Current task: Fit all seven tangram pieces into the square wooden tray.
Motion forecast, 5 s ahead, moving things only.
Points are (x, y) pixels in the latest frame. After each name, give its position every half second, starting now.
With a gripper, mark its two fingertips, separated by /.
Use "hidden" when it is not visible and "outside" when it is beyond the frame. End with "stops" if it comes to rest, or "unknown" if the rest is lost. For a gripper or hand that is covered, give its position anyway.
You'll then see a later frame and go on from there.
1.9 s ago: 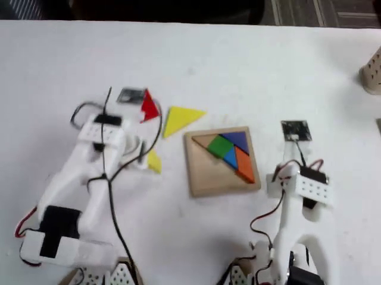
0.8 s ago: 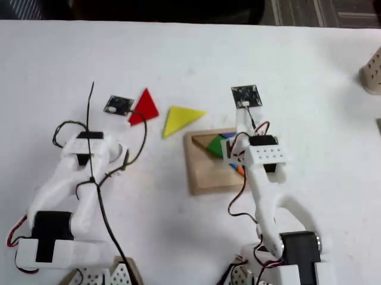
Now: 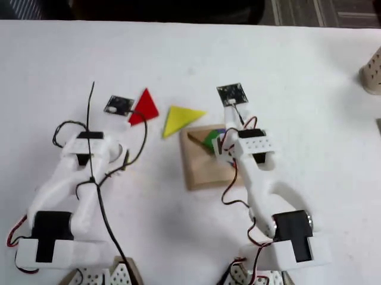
left gripper: (123, 170)/(113, 164) (123, 170)/(113, 164) (123, 170)/(113, 164) (122, 169)/(113, 164) (120, 168)/(113, 164) (119, 168)/(113, 164) (119, 168)/(113, 164) (117, 167)/(111, 164) (117, 167)/(111, 164) (117, 167)/(111, 164) (139, 139)/(121, 130)
right gripper: (228, 147)/(234, 145) (229, 148)/(235, 147) (233, 146)/(239, 145) (231, 143)/(237, 142) (226, 142)/(232, 140) (227, 153)/(233, 152) (228, 156)/(234, 155) (229, 156)/(235, 155) (229, 157)/(235, 156) (233, 156)/(239, 155) (235, 158)/(241, 157)

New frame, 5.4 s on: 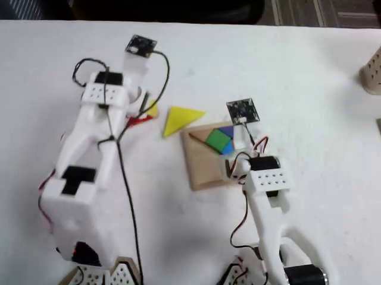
red triangle: (143, 110) (138, 116) (132, 122) (126, 135) (121, 152) (119, 164) (116, 164) (115, 164) (110, 156) (107, 149) (107, 149)
left gripper: (156, 116)/(129, 102) (152, 121)/(126, 106) (147, 126)/(123, 111) (140, 138)/(117, 124) (135, 153)/(111, 140) (131, 166)/(105, 148) (128, 170)/(99, 149) (131, 176)/(99, 154) (123, 169)/(97, 147) (111, 156)/(97, 145) (121, 166)/(97, 145)

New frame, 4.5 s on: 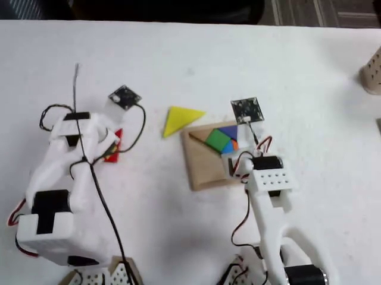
red triangle: (107, 149) (107, 149) (107, 151) (100, 144) (92, 138) (80, 131) (68, 124) stops
left gripper: (111, 156)/(97, 145) (121, 166)/(97, 145) (120, 169)/(101, 146) (112, 162)/(92, 140) (103, 154)/(84, 135) (95, 143)/(75, 127) (92, 134)/(64, 116) (92, 133)/(62, 115) (92, 132)/(60, 114) (89, 138)/(55, 121) (93, 132)/(60, 113)

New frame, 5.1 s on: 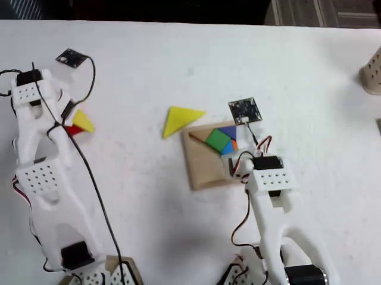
red triangle: (69, 123) (69, 123) (74, 122) (75, 129) (75, 134) (75, 135) (75, 135) (75, 135) (75, 135) (71, 129) (70, 127)
left gripper: (93, 131)/(61, 113) (95, 134)/(63, 116) (94, 130)/(68, 113) (98, 129)/(75, 113) (91, 126)/(68, 113) (85, 129)/(60, 118) (86, 139)/(58, 130) (87, 149)/(56, 141) (91, 137)/(59, 144) (85, 124)/(58, 133) (85, 119)/(58, 128)

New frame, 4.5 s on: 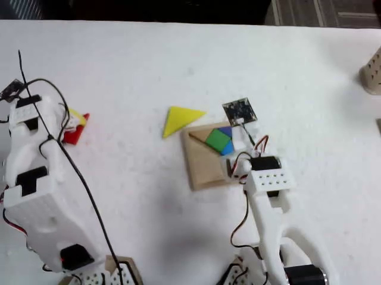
red triangle: (71, 129) (70, 127) (70, 125) (74, 123) (97, 125) (126, 130) (132, 131) stops
left gripper: (85, 124)/(58, 133) (85, 119)/(58, 128) (85, 113)/(58, 123) (89, 111)/(62, 120) (111, 121)/(81, 123) (142, 134)/(111, 123) (152, 130)/(118, 118) (145, 124)/(111, 115) (143, 130)/(109, 126) (147, 130)/(115, 128) (151, 128)/(118, 126)

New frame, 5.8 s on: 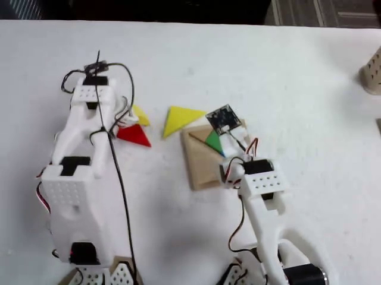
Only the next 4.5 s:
red triangle: (132, 131) (132, 131) (132, 130) (132, 124) (133, 122) (135, 122) (136, 122) (138, 121) (140, 121) (131, 124)
left gripper: (149, 125)/(116, 122) (150, 127)/(117, 124) (146, 127)/(118, 125) (129, 122)/(116, 120) (132, 118)/(121, 116) (136, 116)/(128, 114) (142, 123)/(132, 120) (149, 133)/(136, 129) (148, 133)/(137, 130) (139, 138)/(129, 134)

